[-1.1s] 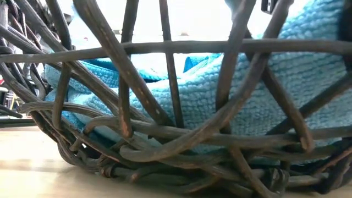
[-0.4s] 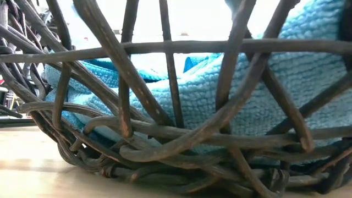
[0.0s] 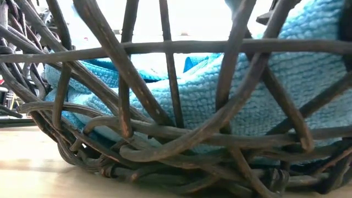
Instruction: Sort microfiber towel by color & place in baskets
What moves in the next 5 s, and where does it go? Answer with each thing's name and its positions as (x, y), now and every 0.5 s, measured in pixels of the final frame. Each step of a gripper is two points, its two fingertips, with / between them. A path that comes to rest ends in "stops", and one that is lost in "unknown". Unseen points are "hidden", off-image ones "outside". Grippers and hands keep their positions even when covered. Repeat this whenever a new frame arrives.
black robot gripper: (257, 20)/(291, 26) (251, 29)/(289, 36) outside outside outside outside outside outside outside outside outside

